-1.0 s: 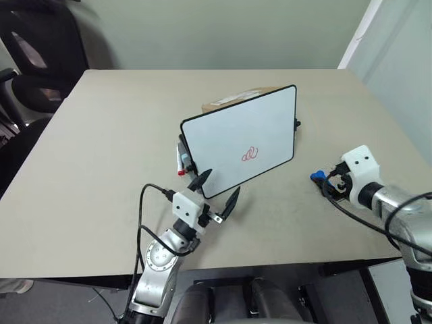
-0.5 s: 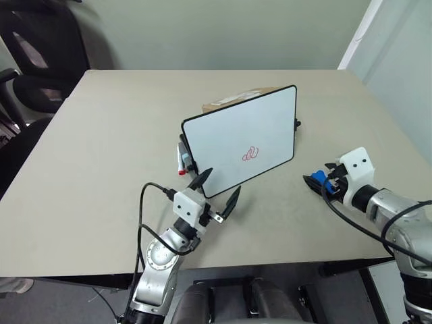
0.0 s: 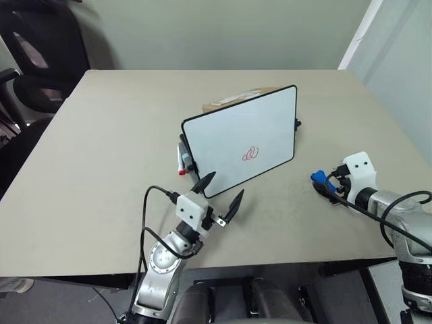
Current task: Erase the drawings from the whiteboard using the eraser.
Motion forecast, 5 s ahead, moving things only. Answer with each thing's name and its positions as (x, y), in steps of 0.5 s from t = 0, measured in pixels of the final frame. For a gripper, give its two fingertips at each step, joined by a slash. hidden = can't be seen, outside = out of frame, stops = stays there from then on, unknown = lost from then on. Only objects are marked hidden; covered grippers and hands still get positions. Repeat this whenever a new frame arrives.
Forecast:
blue eraser: (324, 182) (324, 182) (310, 158) (269, 152) (262, 162) (260, 151) (253, 159) (256, 161) (254, 155) (245, 165) (245, 164)
left gripper: (216, 171)/(244, 189) (214, 171)/(242, 189) (214, 171)/(243, 188) (215, 170)/(243, 188) (213, 170)/(242, 188) (210, 170)/(239, 187) (208, 169)/(237, 186) (207, 169)/(236, 186) (206, 170)/(236, 188) (203, 169)/(233, 186) (204, 169)/(233, 185)
right gripper: (313, 183)/(331, 175) (319, 188)/(330, 178) (307, 163)/(317, 156) (267, 157)/(276, 150) (260, 167)/(268, 159) (258, 156)/(266, 148) (252, 165)/(260, 156) (254, 167)/(263, 159) (253, 161)/(261, 153) (245, 170)/(252, 161) (245, 170)/(252, 161)

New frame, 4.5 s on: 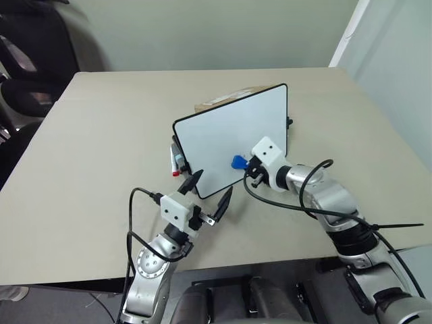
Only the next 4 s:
blue eraser: (245, 165) (245, 164) (246, 164) (261, 159) (256, 151) (249, 146) (274, 170) (307, 171) (307, 183)
right gripper: (245, 170)/(252, 161) (245, 170)/(252, 161) (244, 170)/(252, 161) (259, 164)/(266, 155) (254, 155)/(261, 146) (247, 151)/(254, 142) (271, 174)/(278, 165) (304, 176)/(312, 164) (300, 191)/(316, 172)

